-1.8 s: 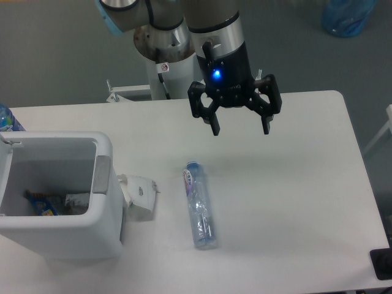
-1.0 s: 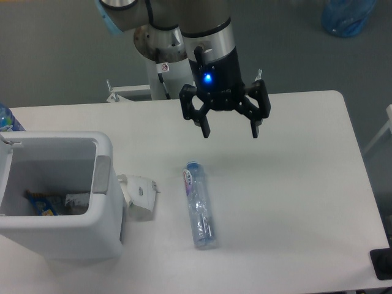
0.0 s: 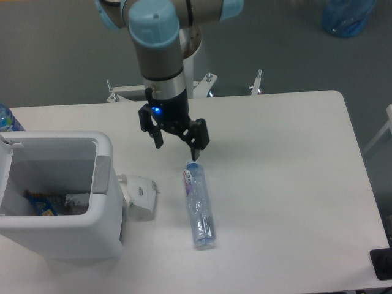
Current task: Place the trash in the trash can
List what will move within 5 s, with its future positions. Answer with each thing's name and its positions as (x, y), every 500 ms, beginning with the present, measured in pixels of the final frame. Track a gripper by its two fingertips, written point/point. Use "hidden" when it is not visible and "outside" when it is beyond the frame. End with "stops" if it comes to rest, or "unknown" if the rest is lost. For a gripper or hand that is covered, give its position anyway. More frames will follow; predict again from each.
crumpled white wrapper: (138, 195) (138, 195) (138, 195) (138, 195) (138, 195) (138, 194) (138, 194) (139, 195) (145, 198) (150, 200) (157, 177)
gripper: (196, 157)/(162, 147) (177, 165)/(151, 147) (163, 179)/(138, 160) (151, 183)/(122, 169) (149, 185)/(118, 173) (150, 190)/(119, 179) (151, 193)/(121, 182) (157, 194)/(128, 183) (158, 193)/(139, 186) (155, 189)/(155, 189) (170, 169)/(170, 169)

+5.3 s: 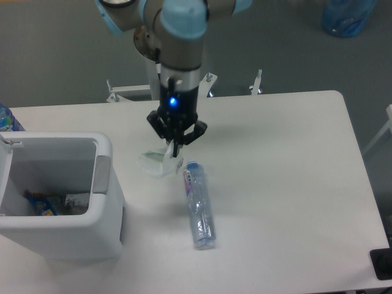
crumpled white wrapper: (162, 162) (139, 156) (103, 156) (67, 156) (43, 169) (45, 183) (60, 196) (77, 209) stops
gripper: (175, 154)/(175, 154) (183, 138)/(182, 138) (156, 134)/(155, 134) (95, 154)/(95, 154) (52, 170)/(51, 170) (71, 181)/(25, 155) (97, 180)/(50, 160) (184, 176)/(135, 170) (235, 195)/(191, 198) (239, 220)/(200, 222) (231, 231)/(196, 232)

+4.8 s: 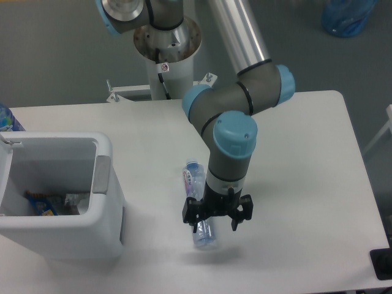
clear plastic bottle: (199, 206) (199, 206) (199, 206) (199, 206) (199, 206) (199, 206) (202, 203) (203, 203) (214, 204) (186, 194) (135, 188)
gripper: (233, 228)/(197, 230) (227, 234)/(192, 235) (223, 235)/(189, 236) (222, 236)/(190, 238) (219, 237)/(193, 238) (215, 239)/(198, 240) (218, 238)/(203, 239) (218, 242)/(202, 242) (234, 244)/(213, 242) (222, 233)/(198, 232) (152, 222)/(126, 218)

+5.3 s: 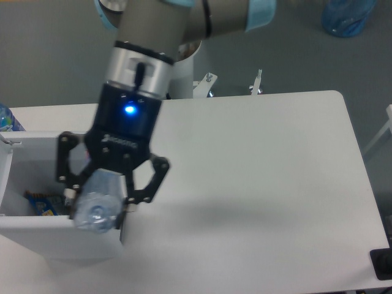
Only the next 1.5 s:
clear plastic bottle: (95, 189) (57, 197) (37, 203) (42, 209)
gripper: (112, 224)/(86, 219) (46, 234)/(20, 227) (45, 244)/outside (72, 240)/(10, 222)

